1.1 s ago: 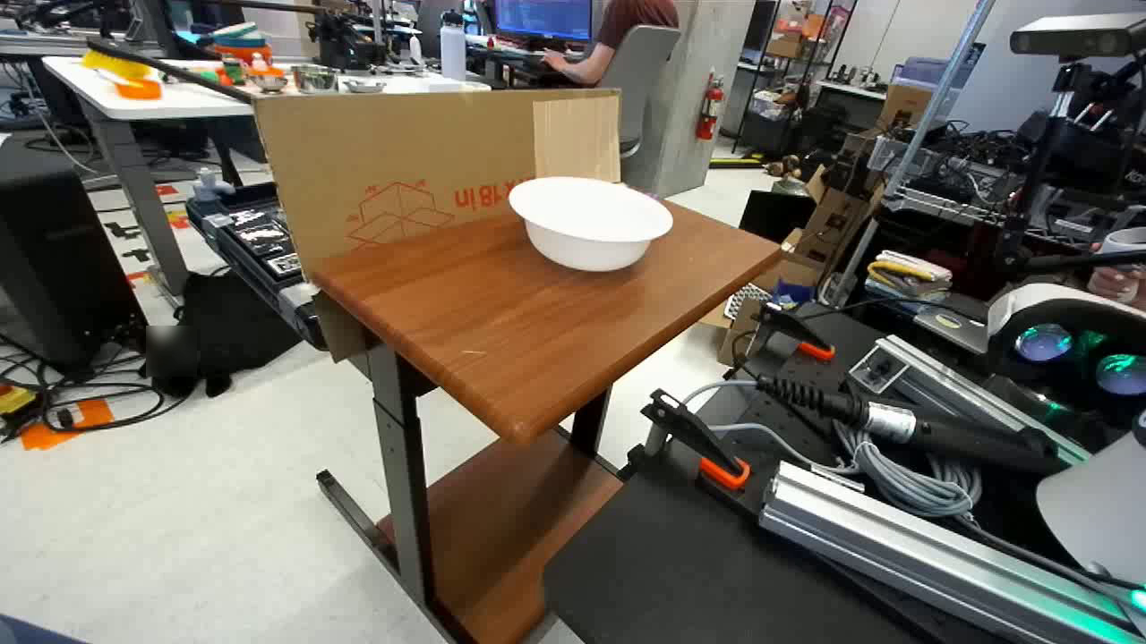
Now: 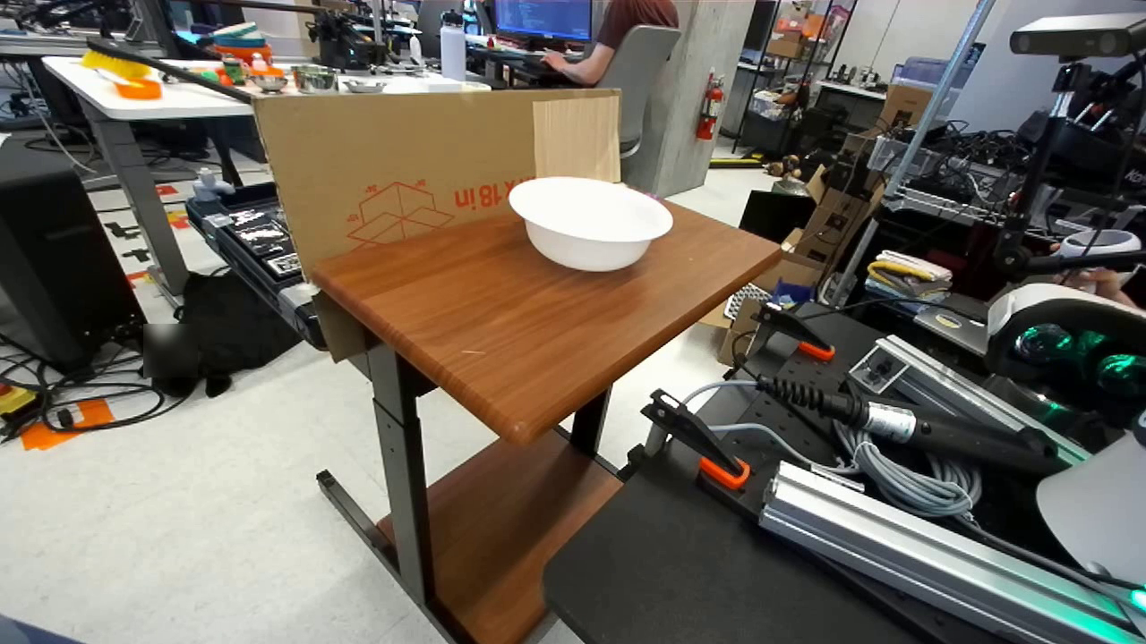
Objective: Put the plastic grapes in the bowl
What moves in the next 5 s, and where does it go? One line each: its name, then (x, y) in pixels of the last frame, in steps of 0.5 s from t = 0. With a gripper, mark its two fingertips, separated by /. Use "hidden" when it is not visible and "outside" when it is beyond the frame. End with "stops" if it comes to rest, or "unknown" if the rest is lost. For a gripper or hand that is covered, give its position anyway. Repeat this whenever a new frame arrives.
gripper: outside outside (802, 0)/outside (759, 21)/outside outside (727, 39)/(668, 15) (723, 43)/(663, 19) (731, 120)/(675, 108) (720, 162)/(668, 159) (697, 175)/(647, 174) (667, 182)/(617, 181)

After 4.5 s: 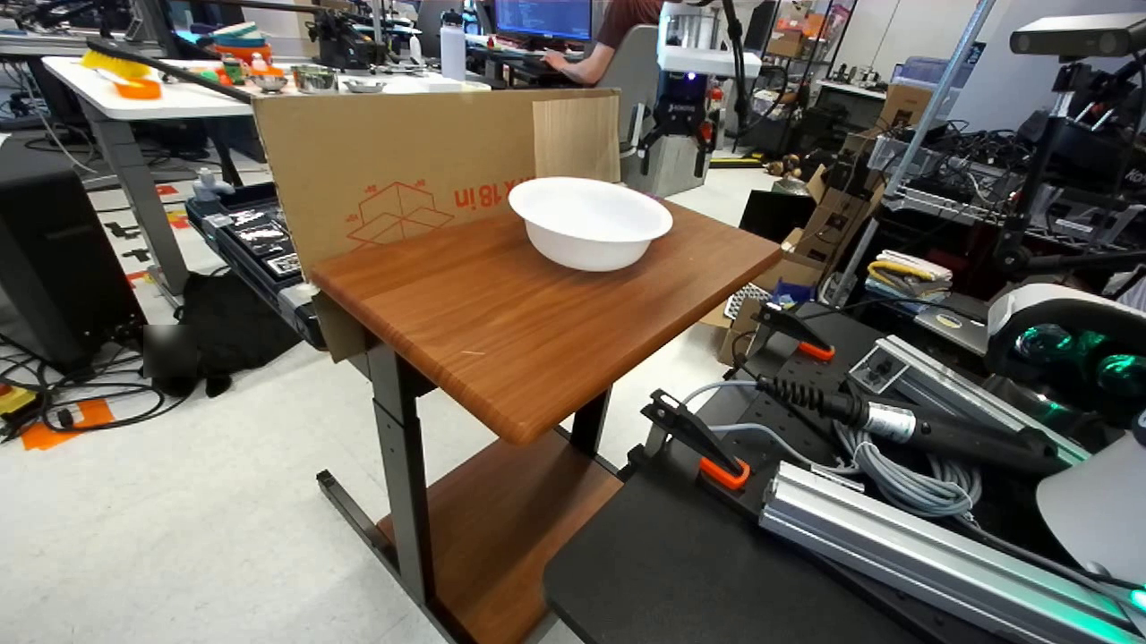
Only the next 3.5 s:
purple plastic grapes: hidden hidden hidden hidden (655, 206) (647, 172) (605, 106) (597, 152)
gripper: (698, 174)/(648, 173) (670, 182)/(620, 182) (654, 187)/(603, 187) (670, 202)/(621, 203) (669, 214)/(644, 214) (663, 183)/(637, 181) (616, 107)/(585, 101) (607, 157)/(576, 154)

